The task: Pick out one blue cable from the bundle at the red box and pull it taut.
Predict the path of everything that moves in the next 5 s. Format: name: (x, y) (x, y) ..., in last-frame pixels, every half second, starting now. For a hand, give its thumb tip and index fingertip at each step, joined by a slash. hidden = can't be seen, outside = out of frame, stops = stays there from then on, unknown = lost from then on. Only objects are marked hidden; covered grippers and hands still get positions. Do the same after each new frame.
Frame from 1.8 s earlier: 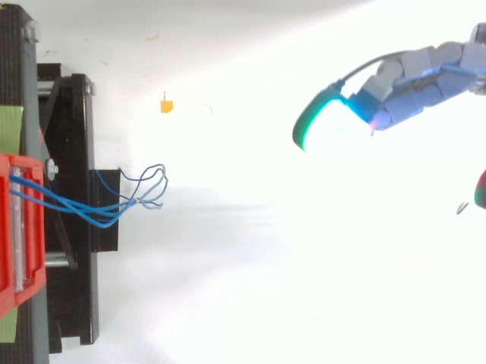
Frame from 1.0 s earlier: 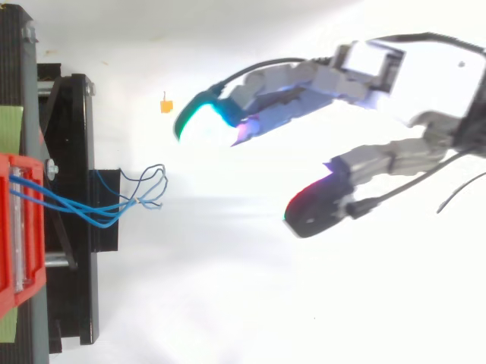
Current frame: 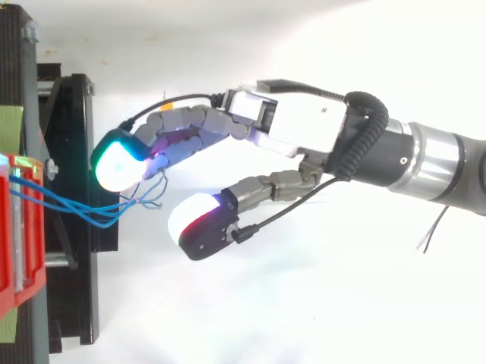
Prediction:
blue cable bundle: (100, 207) (102, 210) (104, 214) (106, 218) (109, 229) (115, 234) (120, 228) (125, 223) (126, 212) (126, 202) (128, 202)
robot hand: (181, 250)/(105, 185) (171, 260)/(109, 206) (162, 267)/(113, 224) (157, 264)/(118, 230) (158, 270)/(127, 246) (157, 273)/(133, 256) (150, 265)/(128, 253) (143, 258)/(124, 250) (159, 249)/(139, 234) (178, 242)/(156, 219) (188, 241)/(163, 217)

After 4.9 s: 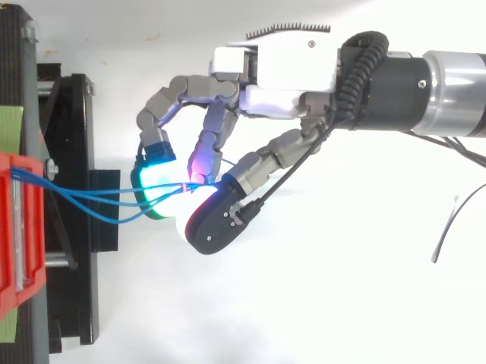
robot hand: (189, 243)/(163, 218) (184, 232)/(163, 215) (179, 221)/(164, 213) (174, 207)/(164, 211) (167, 191)/(161, 212) (167, 207)/(155, 214) (167, 212)/(153, 216) (167, 216)/(150, 218) (172, 222)/(154, 220) (177, 229)/(157, 223) (180, 228)/(158, 223)

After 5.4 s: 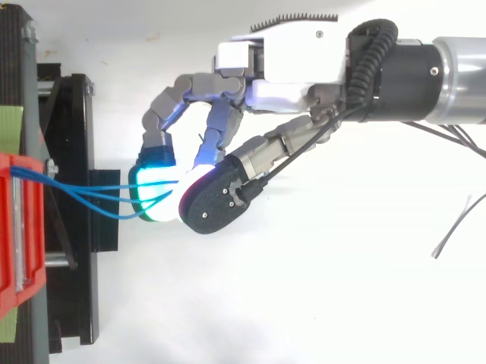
blue cable bundle: (131, 199) (133, 199) (134, 199) (138, 199) (141, 204) (143, 211) (144, 220) (144, 223) (144, 213) (145, 217) (149, 224)
robot hand: (183, 223)/(158, 221) (186, 229)/(158, 222) (189, 235)/(158, 222) (166, 203)/(159, 222) (170, 218)/(164, 225) (178, 228)/(168, 226) (187, 235)/(170, 224) (188, 238)/(170, 226) (187, 234)/(166, 228) (192, 243)/(170, 233) (201, 253)/(180, 239)

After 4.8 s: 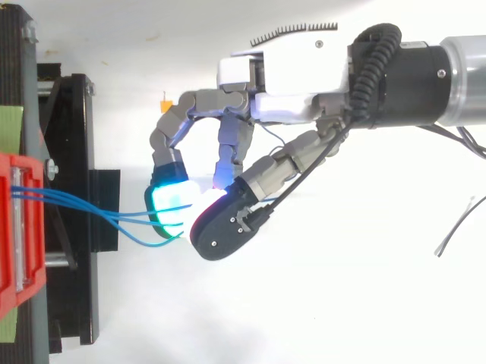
robot hand: (194, 250)/(175, 238) (210, 257)/(187, 240) (205, 245)/(185, 237) (205, 245)/(185, 238) (209, 255)/(185, 241) (213, 264)/(185, 244) (216, 269)/(186, 244) (218, 271)/(188, 244) (221, 273)/(190, 243) stops

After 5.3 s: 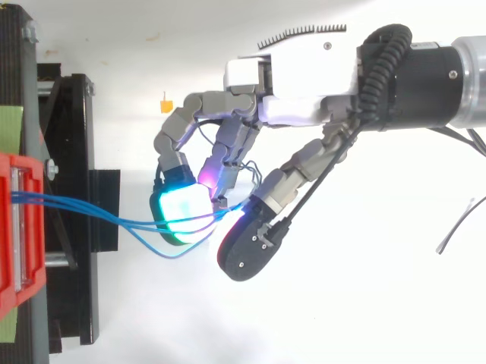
blue cable bundle: (146, 227) (145, 227) (145, 230) (148, 229) (150, 229) (153, 226) (155, 217) (157, 205) (158, 199) (159, 189) (156, 185)
robot hand: (224, 273)/(185, 243) (225, 275)/(174, 247) (209, 259)/(169, 248) (216, 262)/(181, 253) (223, 265)/(193, 258) (232, 255)/(208, 250) (236, 231)/(217, 232) (241, 210)/(222, 217) (234, 206)/(214, 214) (218, 199)/(205, 211) (208, 189)/(196, 206)

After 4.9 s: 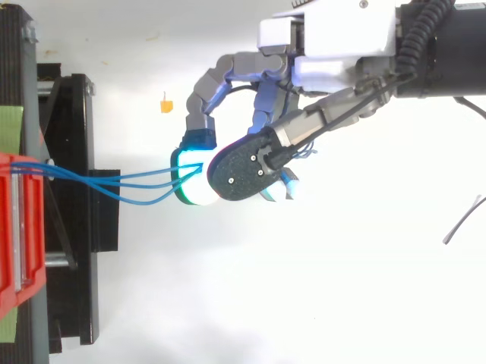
blue cable bundle: (156, 184) (158, 186) (155, 188) (157, 193) (158, 198) (158, 201) (157, 203) (157, 205) (161, 208) (164, 211) (167, 213)
robot hand: (210, 187)/(197, 205) (206, 201)/(193, 209) (216, 212)/(197, 211) (192, 169)/(199, 211) (196, 182)/(200, 213) (197, 190)/(198, 216) (197, 198)/(197, 219) (197, 205)/(195, 223) (199, 211)/(196, 222) (203, 219)/(198, 229) (208, 229)/(201, 238)

